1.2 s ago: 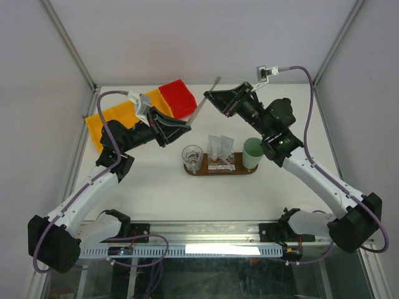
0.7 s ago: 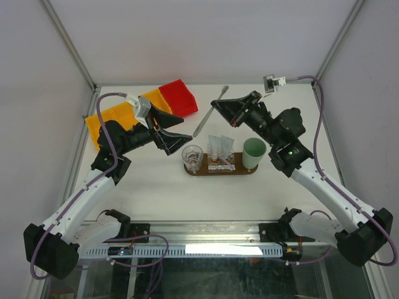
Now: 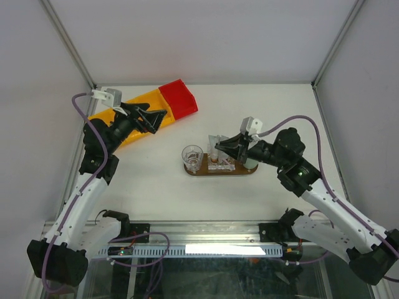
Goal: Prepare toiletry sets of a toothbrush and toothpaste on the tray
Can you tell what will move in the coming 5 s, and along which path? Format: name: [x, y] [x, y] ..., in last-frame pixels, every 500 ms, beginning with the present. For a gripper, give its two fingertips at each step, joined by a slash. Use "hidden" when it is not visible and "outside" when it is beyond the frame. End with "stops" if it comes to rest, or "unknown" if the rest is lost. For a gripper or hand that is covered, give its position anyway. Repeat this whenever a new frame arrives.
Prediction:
grey toothbrush: [217, 147] [211, 153] [211, 157] stops
robot's left gripper: [149, 104]/[165, 109] [145, 102]/[162, 107] [144, 102]/[161, 106] [143, 102]/[160, 106] [143, 102]/[160, 106] [143, 102]/[160, 106] [144, 102]/[161, 107] [144, 102]/[160, 106] [143, 102]/[160, 106] [143, 101]/[159, 106] [173, 133]/[185, 137]
robot's right gripper: [215, 145]/[215, 144] [206, 153]/[206, 153] [207, 156]/[207, 155] stops

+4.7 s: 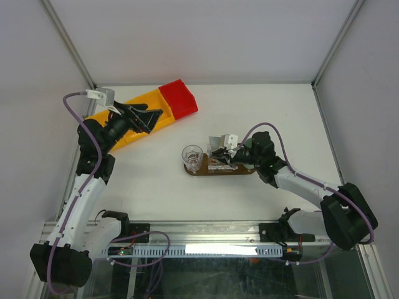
robot's left gripper: [146, 104]/[161, 109] [188, 140]/[198, 143] [199, 149]/[208, 151] [206, 149]/[211, 150] [208, 151]/[210, 151] [209, 152]/[211, 152] [208, 152]/[210, 153] [208, 152]/[210, 153] [209, 153]/[211, 154] [209, 154]/[211, 155] [206, 157]/[211, 159]
robot's right gripper: [209, 155]/[209, 154] [209, 155]/[209, 154] [209, 155]/[209, 154] [209, 155]/[209, 154] [209, 155]/[209, 155] [211, 156]/[218, 136] [231, 149]/[246, 131] [240, 145]/[259, 128] stops

